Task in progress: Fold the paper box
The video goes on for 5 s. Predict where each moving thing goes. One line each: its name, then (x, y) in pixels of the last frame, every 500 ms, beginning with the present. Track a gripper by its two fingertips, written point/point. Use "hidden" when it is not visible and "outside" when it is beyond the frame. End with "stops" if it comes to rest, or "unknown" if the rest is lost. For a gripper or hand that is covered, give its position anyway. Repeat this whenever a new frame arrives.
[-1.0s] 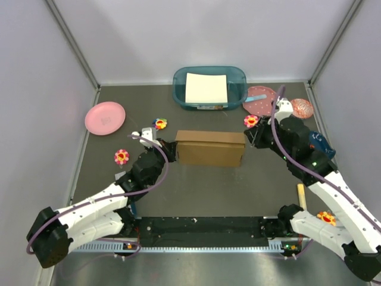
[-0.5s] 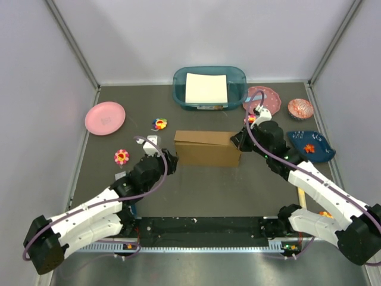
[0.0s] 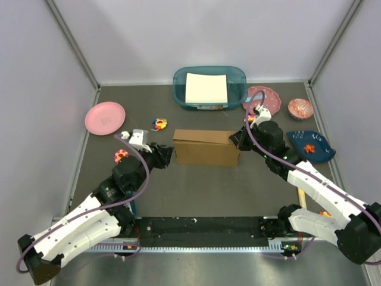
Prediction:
brown cardboard box: (207, 148) (207, 148) (209, 149) (211, 150) (210, 150) (210, 150) (212, 150) (215, 150) (215, 151) (215, 154) (214, 165)
robot's left gripper: (166, 145)/(173, 146) (170, 127)/(173, 127) (178, 131)/(180, 131) (178, 132)/(180, 132) (176, 132)/(181, 131) (182, 131)/(183, 131) (183, 138)/(184, 138) (176, 122)/(182, 122) (180, 136)/(186, 135) (180, 145)/(182, 145) (171, 165)/(179, 167)
robot's right gripper: (230, 137)/(230, 137) (231, 138)/(231, 138) (232, 138)/(232, 138) (236, 130)/(236, 130) (232, 139)/(232, 139) (232, 139)/(232, 139) (232, 140)/(232, 140) (239, 137)/(247, 138) (246, 140)/(252, 141) (248, 145)/(250, 146) (245, 166)/(254, 167)

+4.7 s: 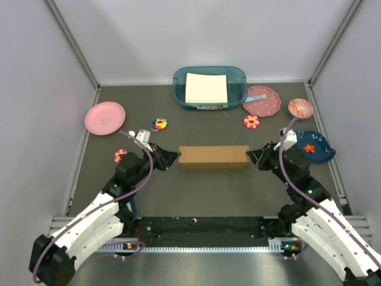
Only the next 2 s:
brown cardboard box: (214, 157) (214, 172) (213, 187) (212, 176) (211, 165)
robot's left gripper: (179, 153)/(180, 153) (164, 160)/(177, 161) (172, 183)/(185, 182) (179, 179)/(189, 177) (180, 151)/(191, 147)
robot's right gripper: (248, 152)/(249, 152) (245, 165)/(256, 166) (239, 180)/(251, 183) (233, 174)/(241, 177) (231, 146)/(239, 149)

